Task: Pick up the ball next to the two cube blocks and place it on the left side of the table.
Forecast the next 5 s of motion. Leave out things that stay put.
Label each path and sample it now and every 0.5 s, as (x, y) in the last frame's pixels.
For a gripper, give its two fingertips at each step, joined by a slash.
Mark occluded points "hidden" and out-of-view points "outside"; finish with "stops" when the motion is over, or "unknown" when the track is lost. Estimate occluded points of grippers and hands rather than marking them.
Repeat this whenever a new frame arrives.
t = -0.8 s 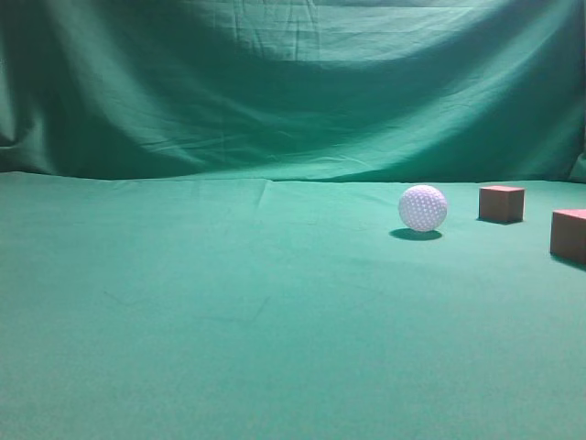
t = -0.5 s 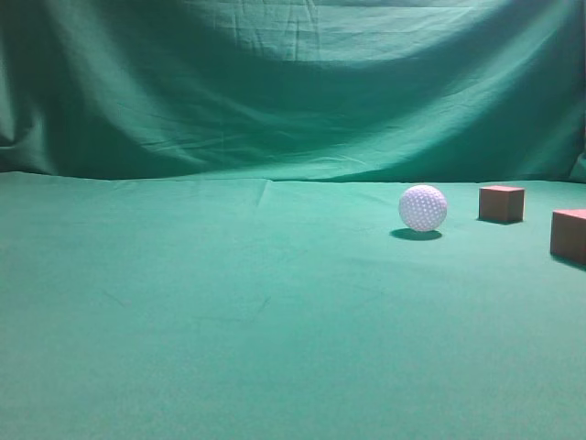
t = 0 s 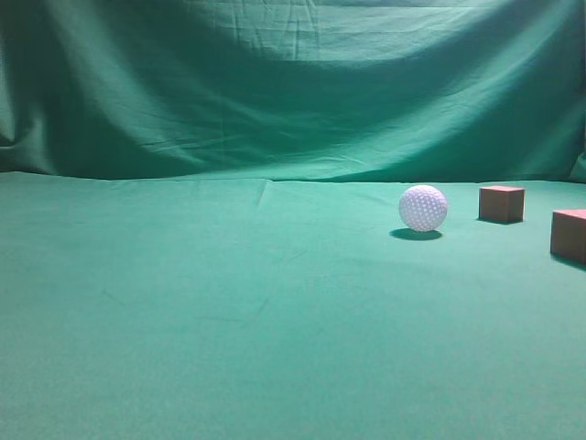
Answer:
white golf ball: (423, 208) (423, 208) (423, 208) (423, 208) (422, 208) (418, 208) (258, 67) (44, 100) (7, 163) (12, 201) (12, 201)
robot's right gripper: outside outside outside outside (399, 146)/(459, 149) (387, 208)/(422, 207) (294, 90)/(322, 99) outside/(32, 69) outside/(23, 191) outside/(29, 104) outside

